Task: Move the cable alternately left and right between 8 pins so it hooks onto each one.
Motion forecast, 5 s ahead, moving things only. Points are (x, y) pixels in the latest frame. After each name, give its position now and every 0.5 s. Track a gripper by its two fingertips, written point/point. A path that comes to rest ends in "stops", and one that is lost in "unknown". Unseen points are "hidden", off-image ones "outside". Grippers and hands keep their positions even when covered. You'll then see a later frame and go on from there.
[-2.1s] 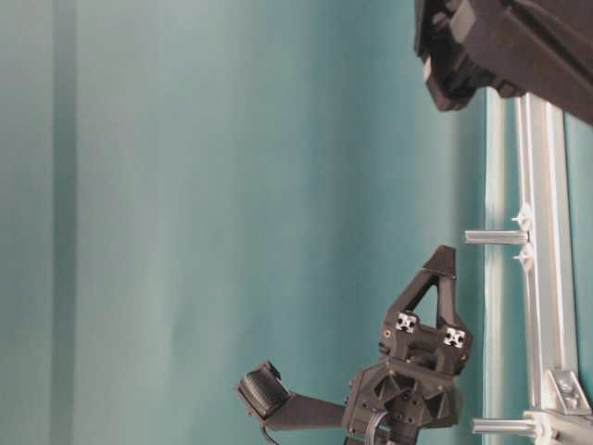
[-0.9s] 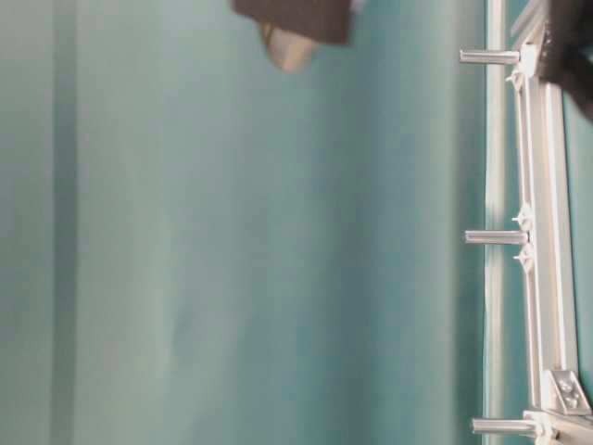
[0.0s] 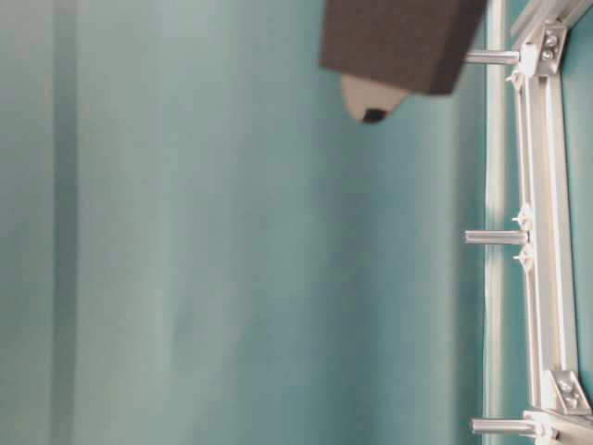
white flat cable: hidden hidden hidden (497, 121) (541, 214) hidden hidden hidden hidden hidden hidden
robot's right gripper: outside outside outside (512, 77)/(506, 78) (586, 174)/(581, 161) outside outside outside outside outside outside

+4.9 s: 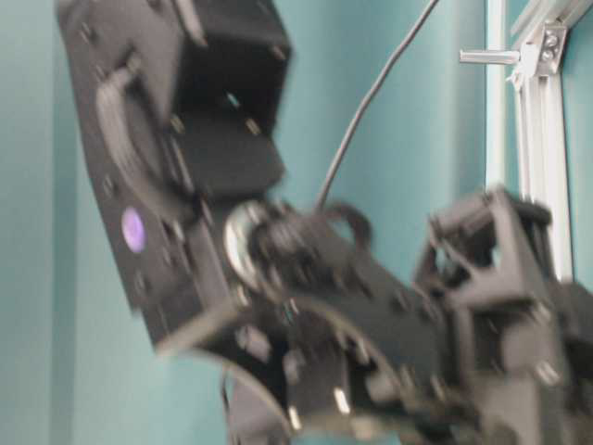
white flat cable: hidden hidden hidden hidden hidden hidden (467, 422) (490, 409) (501, 399) (494, 401) (492, 401)
robot's right gripper: outside (570, 413)/(567, 390) outside/(523, 426) outside outside outside (454, 432)/(454, 417) (473, 423)/(472, 407) (487, 381)/(486, 365) (494, 397)/(493, 379) (492, 418)/(493, 401)

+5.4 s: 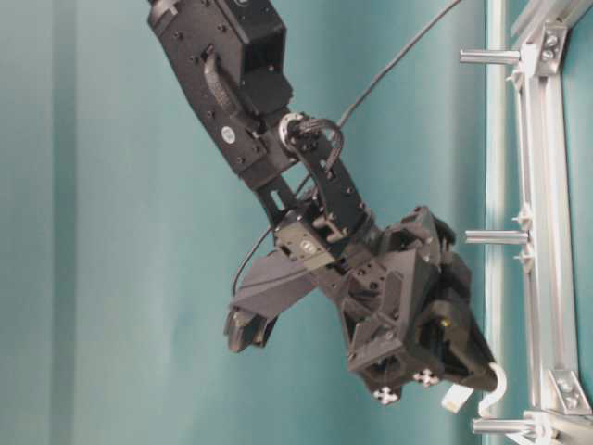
white flat cable: (490, 401) (492, 324) (466, 281) (473, 269) (482, 260) (495, 252) (511, 249) (506, 237) (502, 227) stops
robot's right gripper: (492, 393)/(492, 378) (479, 256)/(478, 244) (437, 180)/(435, 172) (436, 160)/(435, 153) (446, 138)/(444, 133) (456, 125)/(453, 120) (456, 106)/(453, 101) (454, 72)/(450, 66) (478, 39)/(474, 34) (487, 28)/(484, 24) (499, 18)/(492, 19)

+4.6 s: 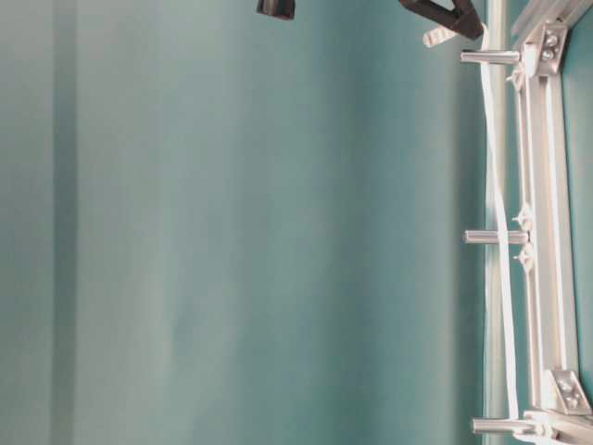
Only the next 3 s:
white flat cable: (501, 222) (501, 225) (503, 228) (515, 226) (517, 236) (517, 242) (517, 243)
robot's right gripper: (488, 26)/(485, 23) (499, 18)/(491, 21) (507, 16)/(495, 25) outside/(490, 23) outside/(410, 30) outside outside

